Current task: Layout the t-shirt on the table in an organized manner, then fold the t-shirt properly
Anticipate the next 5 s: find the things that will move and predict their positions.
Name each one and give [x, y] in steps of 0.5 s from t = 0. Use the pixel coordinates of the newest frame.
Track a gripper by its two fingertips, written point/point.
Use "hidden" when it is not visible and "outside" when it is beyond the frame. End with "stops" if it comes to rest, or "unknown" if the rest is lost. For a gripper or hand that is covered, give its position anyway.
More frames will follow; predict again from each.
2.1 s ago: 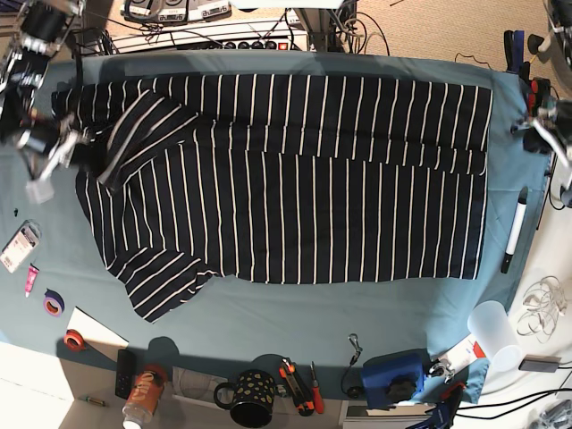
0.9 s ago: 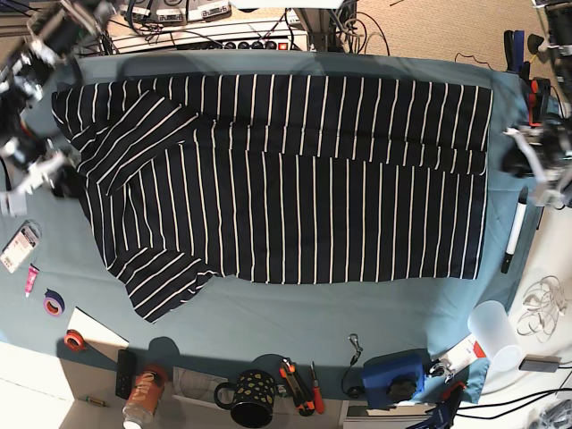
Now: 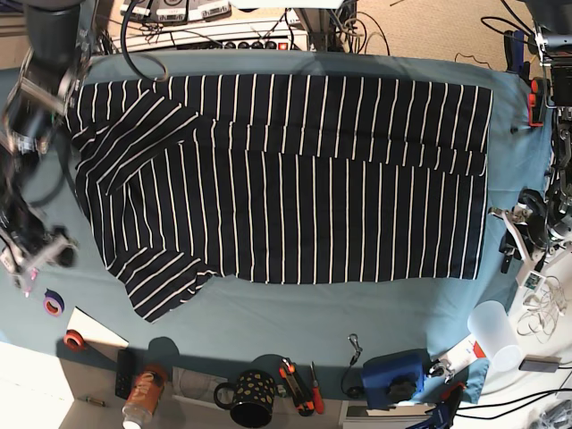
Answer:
robot's left gripper: [516, 260]/[503, 255] [514, 261]/[502, 256] [514, 261]/[502, 256] [514, 261]/[502, 256] [514, 261]/[502, 256] [527, 259]/[515, 254] [522, 260]/[508, 254] [522, 260]/[508, 254] [515, 260]/[500, 254] [493, 278]/[470, 269] [485, 285]/[465, 284]
robot's right gripper: [81, 257]/[69, 255] [113, 231]/[101, 231] [103, 192]/[101, 193] [83, 158]/[82, 159] [87, 154]/[73, 156] [80, 243]/[70, 244] [115, 263]/[104, 262] [125, 252]/[107, 252] [144, 253]/[125, 253] [156, 251]/[138, 250] [158, 249]/[140, 247]

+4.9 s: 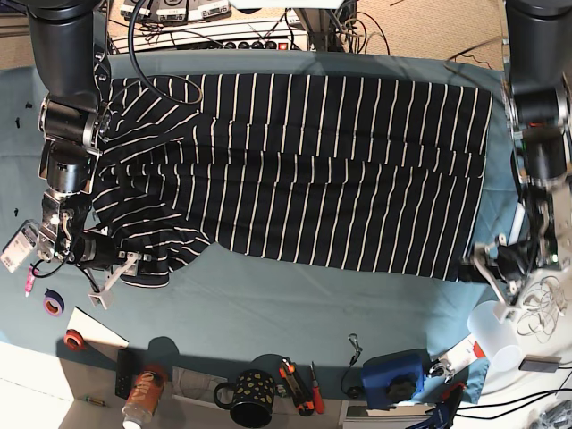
navy white-striped t-shirt: [280, 173] [280, 173] [280, 173] [278, 176] [279, 192] [277, 185] [275, 177] [273, 172] [272, 165] [271, 157] [266, 147]
robot's left gripper: [484, 284]/[464, 282] [462, 270]/[442, 268] [454, 268]/[452, 268] [449, 274]/[448, 274] [470, 301]/[469, 301] [476, 274]/[475, 275] [484, 268]/[483, 268] [482, 260]/[481, 260] [481, 239]/[481, 239] [484, 242]/[483, 242] [487, 224]/[487, 224]
robot's right gripper: [158, 249]/[140, 247] [165, 248]/[148, 247] [159, 249]/[154, 249] [144, 275]/[142, 275] [136, 287]/[135, 287] [134, 275]/[132, 275] [118, 243]/[116, 243] [99, 235]/[97, 235] [94, 215]/[92, 215] [81, 184]/[79, 184] [67, 155]/[65, 155]

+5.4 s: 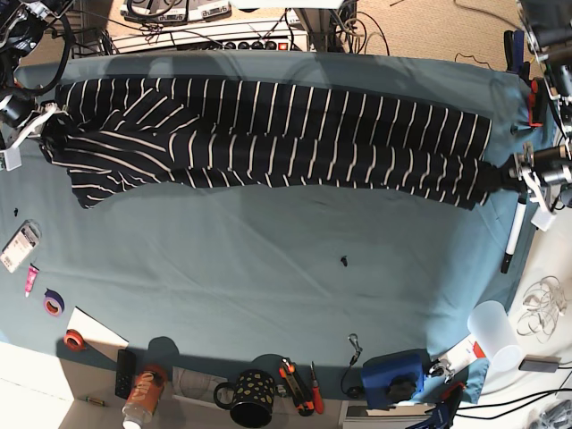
navy white-striped t-shirt: [263, 139] [262, 139] [262, 139] [262, 139] [262, 139] [262, 139] [261, 139] [260, 139] [269, 139] [284, 140] [297, 143]
robot's left gripper: [483, 191]/[483, 191] [479, 177]/[468, 177] [511, 191]/[500, 192] [558, 216]/[548, 218] [519, 193]/[506, 191] [479, 164]/[462, 162] [471, 168]/[454, 165] [445, 162]/[442, 162] [446, 162]/[444, 161] [488, 182]/[486, 181] [540, 200]/[537, 200]
robot's right gripper: [64, 136]/[63, 136] [67, 133]/[57, 133] [38, 168]/[28, 169] [9, 158]/outside [41, 152]/[29, 153] [52, 151]/[39, 152] [50, 150]/[37, 150] [49, 150]/[36, 150] [72, 139]/[59, 139] [98, 147]/[84, 148] [97, 150]/[83, 151]

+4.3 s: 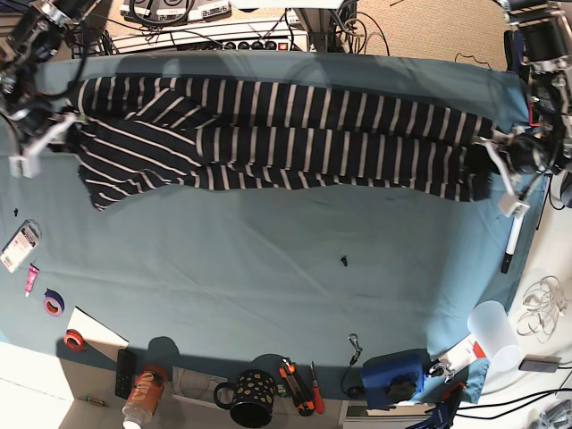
navy white-striped t-shirt: [279, 139] [292, 142] [305, 145] [295, 145] [287, 145] [283, 145] stops
robot's left gripper: [474, 170]/[472, 169] [539, 200]/[536, 199] [511, 185]/[508, 184] [421, 177]/[418, 175] [356, 168]/[353, 165] [328, 172]/[310, 156] [308, 171]/[288, 155] [367, 197]/[344, 184] [313, 164]/[295, 150] [297, 193]/[277, 176] [299, 177]/[279, 160]
robot's right gripper: [86, 141]/[72, 141] [98, 147]/[84, 148] [97, 150]/[83, 150] [97, 150]/[83, 151] [97, 150]/[83, 150] [97, 150]/[83, 150] [97, 152]/[83, 153] [106, 163]/[92, 164] [107, 162]/[93, 164] [142, 180]/[132, 185] [218, 153]/[207, 160]

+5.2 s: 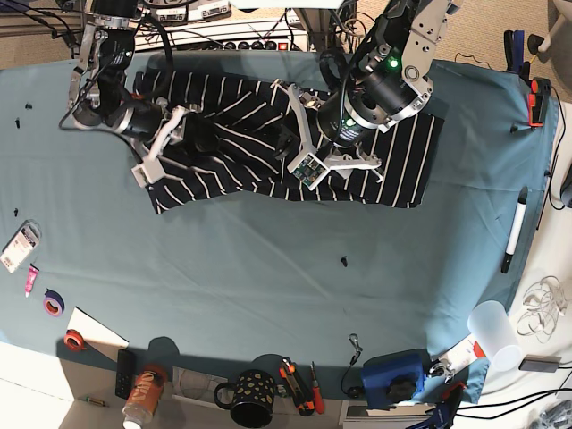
robot's right gripper: [218, 136]/[207, 141] [196, 149]/[185, 155] [121, 137]/[102, 138] [144, 122]/[131, 121] [144, 123]/[132, 122] [151, 133]/[138, 130] [189, 138]/[174, 138] [183, 138]/[167, 138] [167, 139]/[150, 136] [228, 132]/[212, 133] [223, 126]/[220, 127]

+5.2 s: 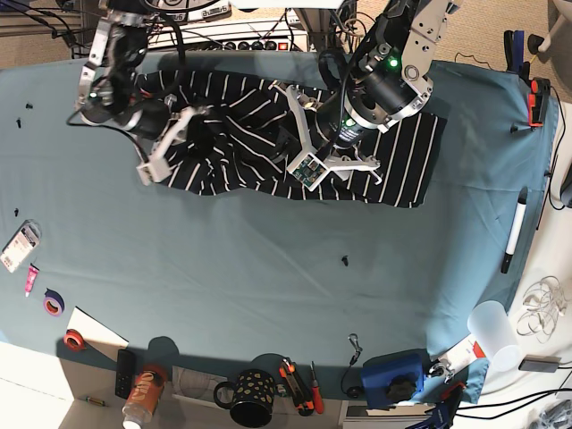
navy white-striped t-shirt: [290, 141] [231, 161] [197, 172] [219, 179] [234, 178] [250, 177] [257, 176] [260, 176] [262, 174] stops
robot's left gripper: [297, 180]/[277, 164] [300, 179]/[279, 162] [373, 207]/[373, 207] [406, 204]/[405, 204] [407, 204]/[407, 204] [403, 204]/[402, 203] [400, 203]/[400, 203] [405, 204]/[405, 204] [361, 201]/[361, 201] [296, 197]/[296, 196] [280, 213]/[280, 213]
robot's right gripper: [212, 130]/[209, 131] [124, 176]/[121, 177] [125, 188]/[121, 189] [185, 197]/[181, 198] [250, 194]/[246, 195] [263, 183]/[252, 189] [302, 175]/[287, 185] [327, 190]/[312, 202] [223, 220]/[222, 221] [217, 168]/[217, 169] [213, 169]/[213, 169]

